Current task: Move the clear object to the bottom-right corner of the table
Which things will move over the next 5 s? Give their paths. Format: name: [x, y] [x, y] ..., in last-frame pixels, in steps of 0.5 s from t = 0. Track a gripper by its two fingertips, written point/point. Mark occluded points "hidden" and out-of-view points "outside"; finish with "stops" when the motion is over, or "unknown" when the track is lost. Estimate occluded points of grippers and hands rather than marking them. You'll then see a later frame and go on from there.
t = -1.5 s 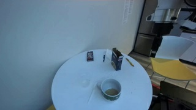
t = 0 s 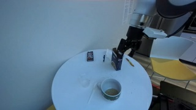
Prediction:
clear plastic cup: [85, 80] [85, 80] [85, 80] [85, 80] [85, 80] [85, 80] [84, 77] [84, 72] [87, 64] [108, 48] [144, 41]
gripper: [129, 57]/[120, 58] [125, 59]/[113, 59] [109, 65]/[96, 64] [101, 71]/[89, 71] [98, 74]/[87, 76] [96, 77]/[87, 79] [93, 79]/[90, 79] [90, 77]/[90, 78] [95, 62]/[94, 63] [115, 47]/[115, 47] [151, 42]/[150, 42]

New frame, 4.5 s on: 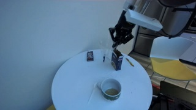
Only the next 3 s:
clear plastic cup: [106, 48] [142, 42] [156, 48] [148, 56] [141, 63] [139, 67] [138, 67]
gripper: [114, 48]/[113, 48] [148, 42]/[147, 42] [165, 51]/[165, 50] [152, 57]/[152, 57] [147, 65]/[146, 65] [146, 69]/[145, 69] [146, 67]/[139, 64]

